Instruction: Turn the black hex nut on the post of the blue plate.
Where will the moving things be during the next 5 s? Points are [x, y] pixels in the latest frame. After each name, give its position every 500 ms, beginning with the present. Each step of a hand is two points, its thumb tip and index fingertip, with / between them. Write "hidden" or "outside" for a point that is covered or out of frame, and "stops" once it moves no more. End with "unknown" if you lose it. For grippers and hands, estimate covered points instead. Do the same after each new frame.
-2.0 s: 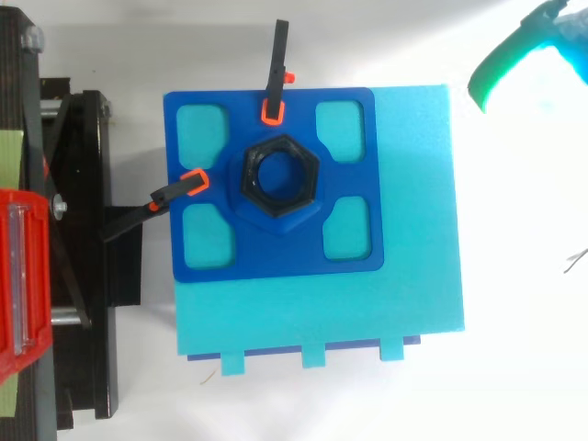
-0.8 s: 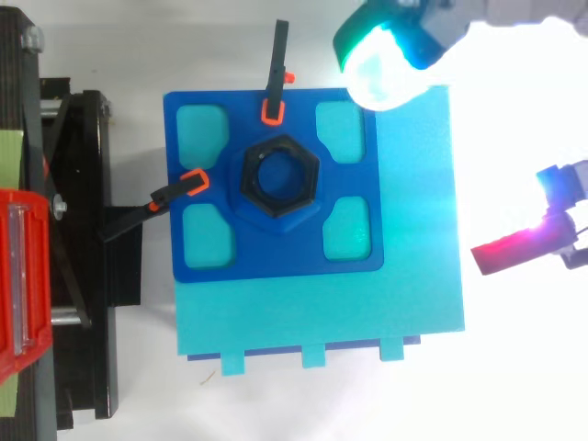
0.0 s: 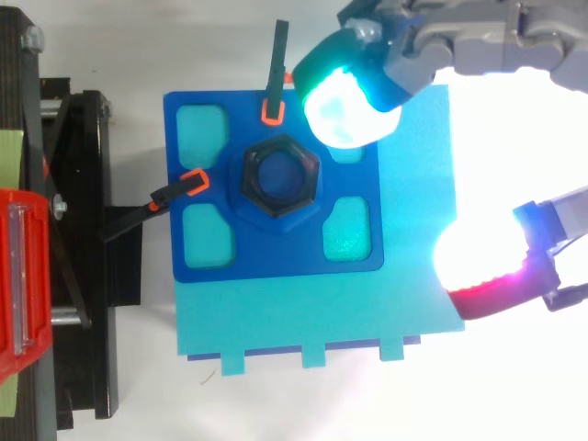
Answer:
robot hand: [442, 269]/[322, 134] [377, 322]/[260, 191] [314, 336]/[213, 224] [291, 330]/[201, 223] [277, 322]/[194, 216] [279, 300]/[194, 202] [287, 284]/[198, 196] [293, 269]/[210, 194] [292, 264]/[211, 191] [290, 259]/[212, 184] [287, 268]/[213, 182]

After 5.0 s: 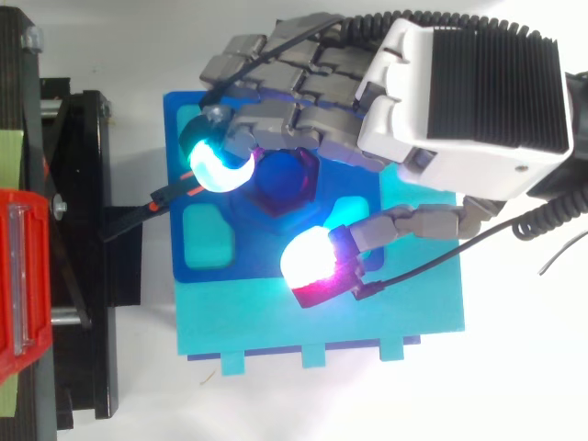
robot hand: [287, 269]/[213, 182] [288, 272]/[214, 185] [285, 276]/[214, 186] [282, 279]/[214, 186] [279, 280]/[212, 181] [276, 278]/[209, 178] [271, 281]/[204, 180] [262, 284]/[199, 185] [251, 282]/[191, 187] [252, 284]/[192, 190] [257, 286]/[196, 191]

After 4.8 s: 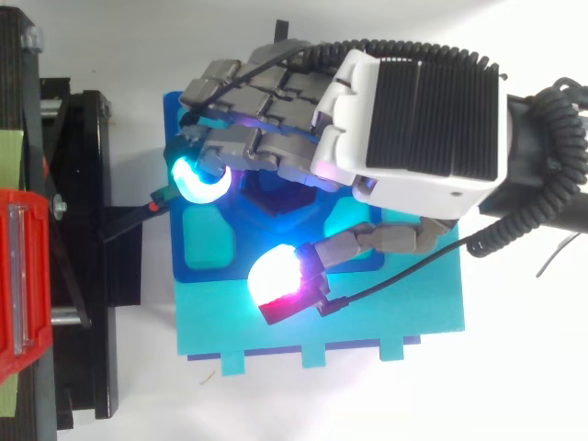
robot hand: [254, 287]/[194, 193] [262, 285]/[200, 189] [263, 280]/[207, 186] [264, 274]/[213, 181] [266, 257]/[219, 164] [268, 242]/[225, 150] [270, 240]/[232, 147] [272, 239]/[236, 146] [270, 247]/[226, 151] [268, 254]/[216, 155] [284, 265]/[218, 175]

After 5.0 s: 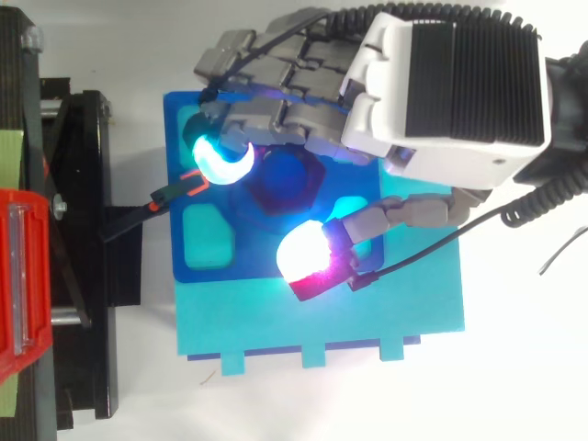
robot hand: [284, 265]/[218, 175] [288, 270]/[219, 181] [290, 269]/[221, 180] [292, 267]/[223, 176] [295, 264]/[227, 173] [300, 259]/[230, 168] [311, 251]/[241, 160] [324, 244]/[253, 151] [331, 243]/[263, 148] [341, 244]/[268, 147] [352, 246]/[281, 146]

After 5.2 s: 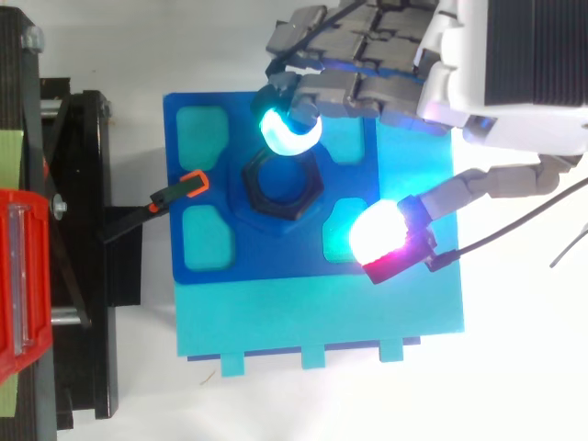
robot hand: [356, 247]/[286, 146] [359, 262]/[288, 151] [374, 269]/[300, 155] [400, 276]/[329, 163] [414, 294]/[355, 177] [386, 319]/[317, 186] [337, 336]/[267, 206] [320, 330]/[254, 210] [321, 333]/[256, 220] [307, 379]/[230, 266] [287, 365]/[210, 254]

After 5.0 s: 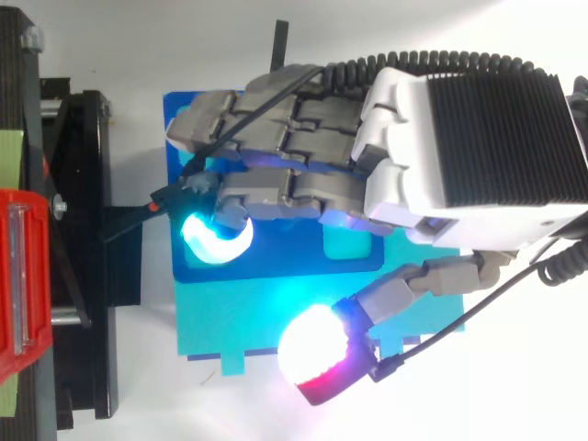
robot hand: [287, 365]/[210, 254] [263, 342]/[193, 239] [266, 317]/[199, 216] [275, 291]/[211, 195] [279, 281]/[216, 185] [282, 270]/[220, 175] [283, 247]/[223, 152] [281, 252]/[220, 155] [283, 261]/[220, 164] [287, 268]/[223, 172] [291, 274]/[222, 180]

